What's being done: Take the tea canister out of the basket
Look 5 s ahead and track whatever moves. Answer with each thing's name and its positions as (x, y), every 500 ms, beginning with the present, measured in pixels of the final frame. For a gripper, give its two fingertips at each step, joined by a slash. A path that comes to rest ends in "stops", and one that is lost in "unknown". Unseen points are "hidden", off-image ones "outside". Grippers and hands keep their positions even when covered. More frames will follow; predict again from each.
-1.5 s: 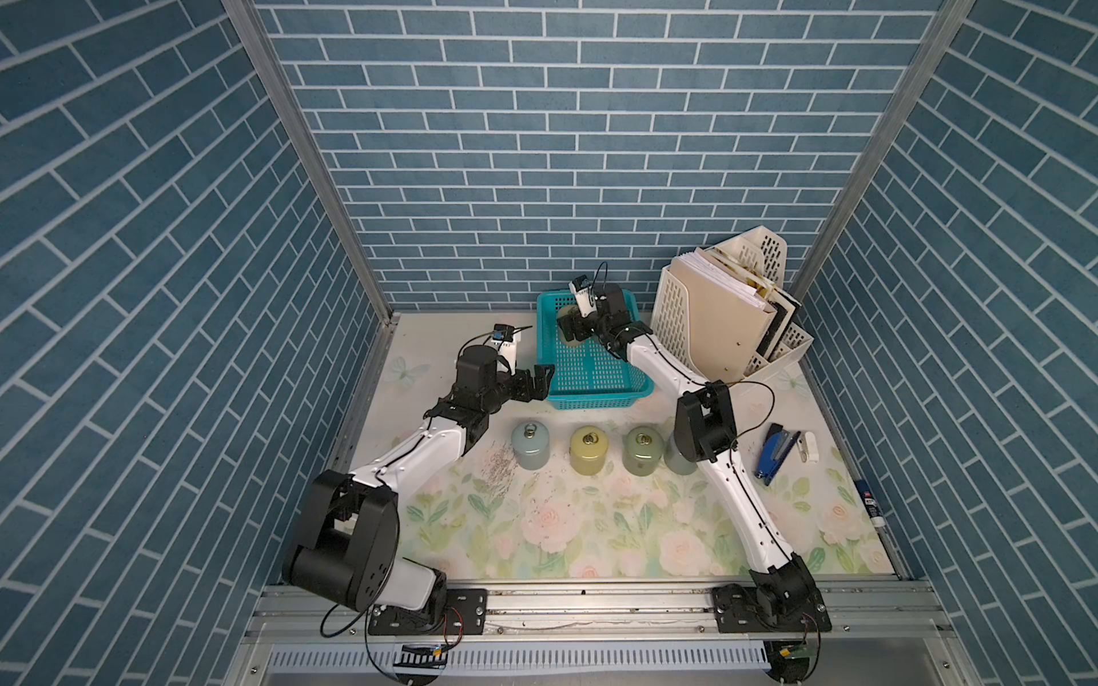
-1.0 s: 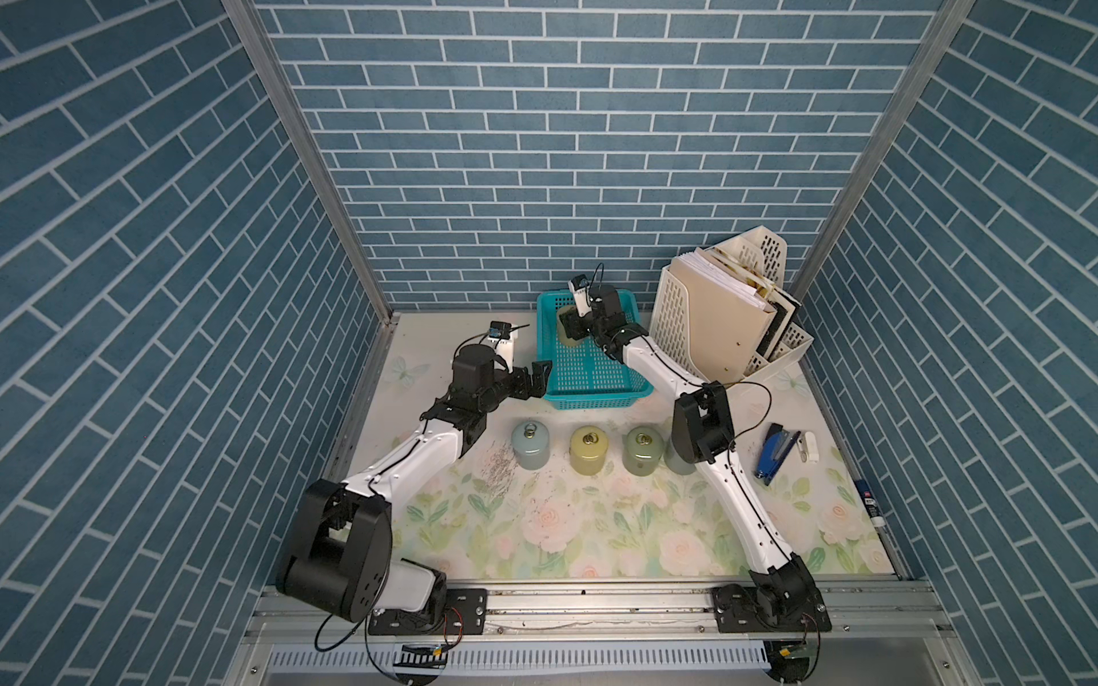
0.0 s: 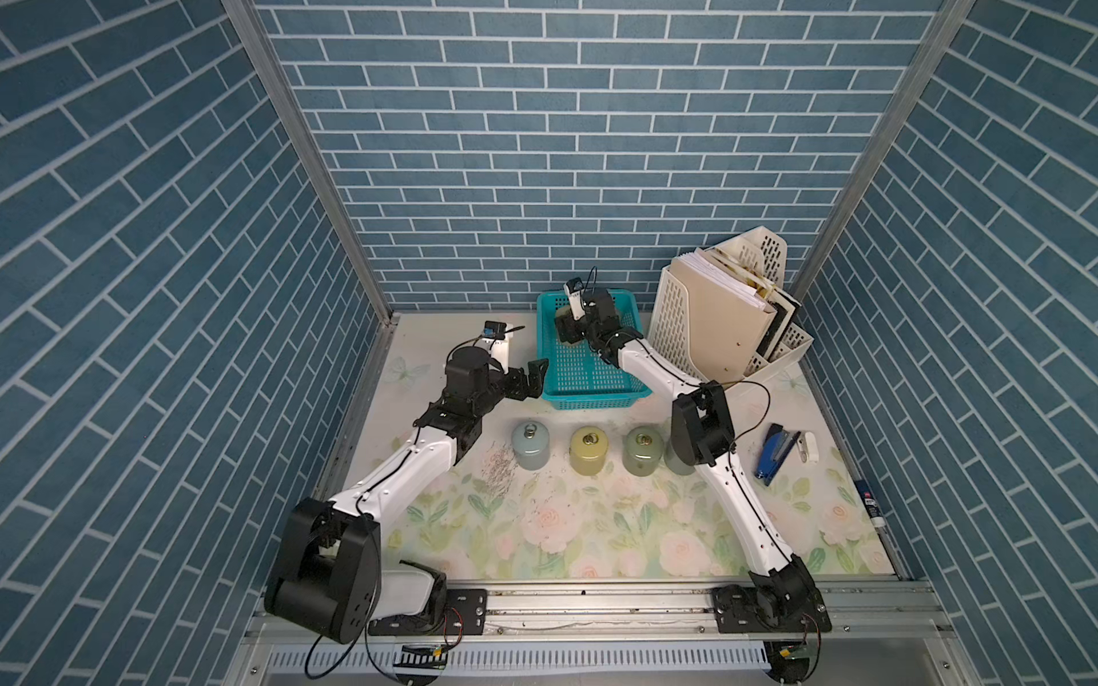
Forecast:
yellow tea canister: (570, 324) (569, 324) (568, 324) (568, 324) (566, 331) (571, 355) (571, 356) (573, 357) (587, 369) (604, 406) (653, 470)
robot's left gripper: (508, 355)/(547, 362) (510, 356)/(548, 362) (511, 355)/(549, 361) (510, 354)/(549, 361) (510, 354)/(549, 361) (509, 349)/(548, 356) (507, 346)/(547, 355) (506, 350)/(546, 358) (521, 357)/(559, 371) (525, 370)/(562, 391) (562, 419)/(596, 447)
robot's right gripper: (554, 320)/(581, 311) (556, 322)/(583, 309) (554, 327)/(580, 309) (553, 329)/(576, 312) (555, 337)/(577, 320) (560, 364)/(584, 345) (558, 372)/(585, 352) (555, 365)/(578, 349) (576, 368)/(603, 349) (586, 421)/(614, 392) (636, 476)/(670, 458)

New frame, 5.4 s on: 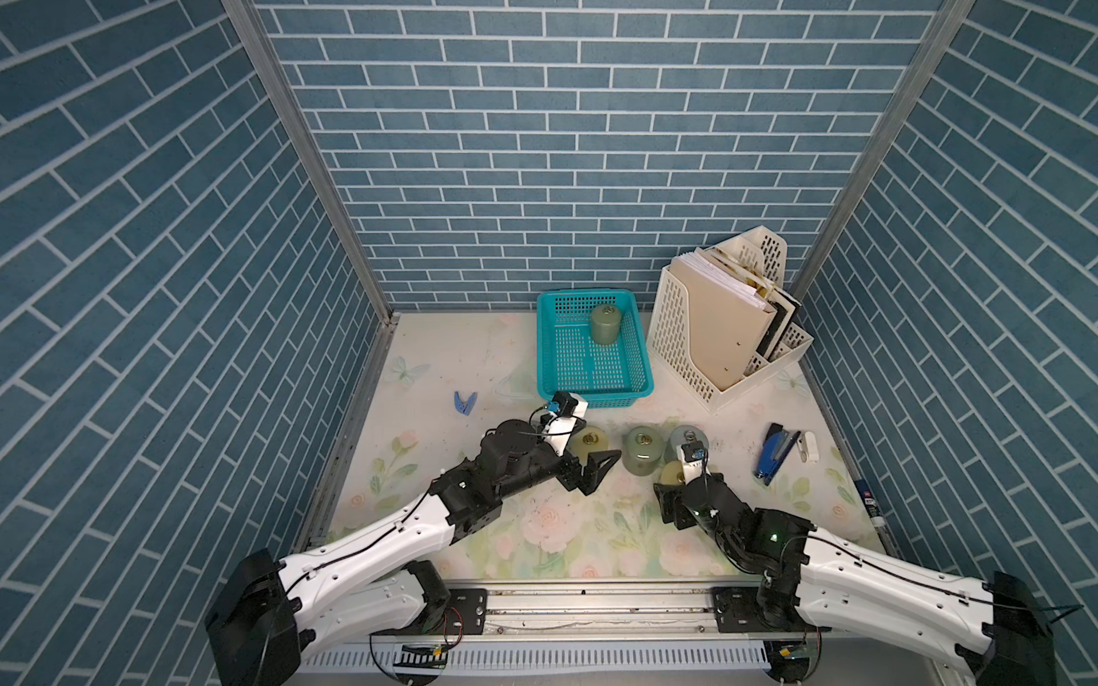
robot's left gripper: (587, 424)/(620, 455) (592, 424)/(626, 454) (594, 425)/(627, 455) (595, 423)/(628, 454) (590, 391)/(629, 420) (549, 348)/(590, 362) (528, 322)/(567, 328) (539, 334)/(575, 340) stops
robot's right gripper: (657, 486)/(693, 477) (671, 491)/(710, 488) (679, 492)/(718, 493) (672, 492)/(718, 493) (652, 462)/(699, 460) (622, 391)/(669, 386) (577, 298)/(616, 290) (592, 315)/(626, 305) (584, 314)/(617, 304) stops

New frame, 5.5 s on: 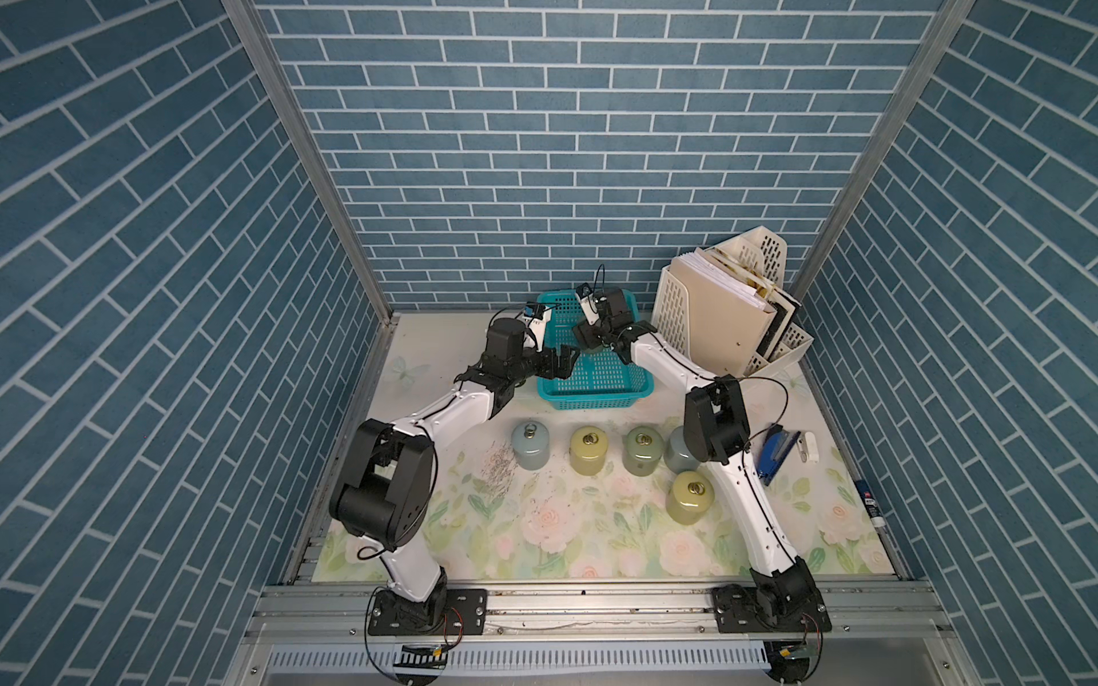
green tea canister: (592, 334) (592, 336) (591, 337) (591, 340) (586, 348) (581, 360) (610, 464) (625, 493) stops
robot's left gripper: (544, 342)/(578, 350) (543, 341)/(578, 349) (541, 343)/(576, 352) (537, 347)/(573, 356) (529, 355)/(565, 363) (498, 350)/(540, 360) (508, 402)/(547, 414) (527, 422)/(565, 438) (529, 423)/(568, 437) (521, 414)/(562, 425) (438, 377)/(484, 369)
robot's right gripper: (575, 331)/(601, 316) (573, 329)/(605, 316) (575, 331)/(603, 321) (575, 332)/(602, 322) (569, 354)/(596, 341) (561, 352)/(593, 330) (602, 482)/(628, 448) (609, 507)/(637, 477) (611, 508)/(640, 482) (609, 498)/(646, 471) (716, 377)/(766, 385)

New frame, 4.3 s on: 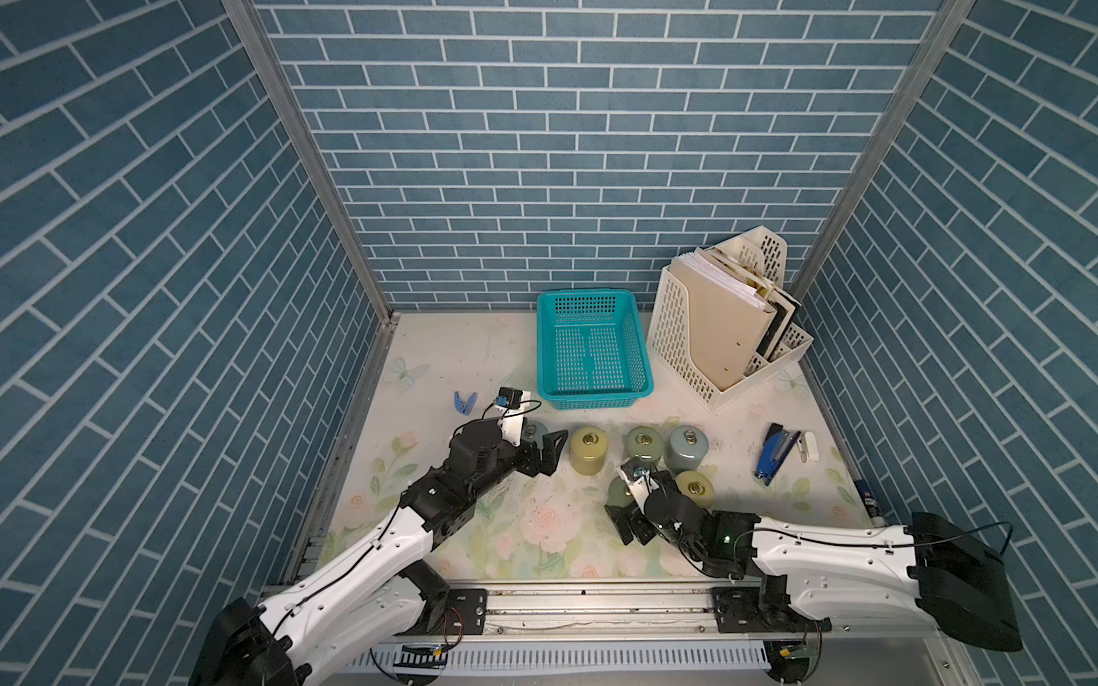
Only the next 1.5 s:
robot's left gripper: (528, 421)/(567, 434) (489, 376)/(535, 377) (415, 404)/(459, 395) (416, 407)/(460, 400)
robot's right gripper: (608, 507)/(643, 478) (652, 414)/(699, 405) (748, 386)/(797, 400) (746, 407)/(791, 419)

